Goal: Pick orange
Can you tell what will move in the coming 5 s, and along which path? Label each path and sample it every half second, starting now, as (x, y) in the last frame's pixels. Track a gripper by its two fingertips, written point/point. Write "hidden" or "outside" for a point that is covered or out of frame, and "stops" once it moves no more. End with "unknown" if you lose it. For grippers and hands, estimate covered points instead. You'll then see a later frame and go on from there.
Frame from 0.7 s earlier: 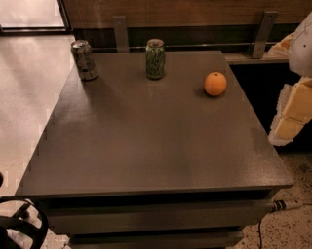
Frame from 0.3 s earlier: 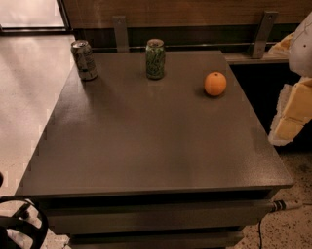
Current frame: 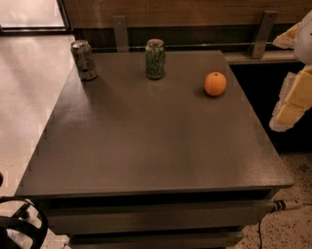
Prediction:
robot gripper: (276, 127)/(274, 43) (274, 103)/(284, 29) (267, 92)/(288, 32) (262, 95)/(287, 40) (253, 99)/(277, 51) (241, 102)/(264, 59) (230, 103)/(253, 63) (226, 99)/(250, 62) (219, 99)/(243, 64) (212, 100)/(235, 67) (204, 95)/(223, 70)

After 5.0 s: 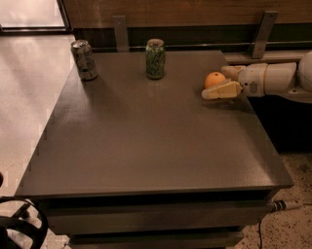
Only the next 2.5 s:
orange: (215, 84) (215, 83) (214, 83) (214, 79) (215, 67) (215, 58)
robot gripper: (204, 95)/(223, 70) (204, 90)/(217, 72) (203, 88)/(214, 73) (203, 84)/(213, 69) (204, 72)/(213, 57) (204, 64)/(213, 49)

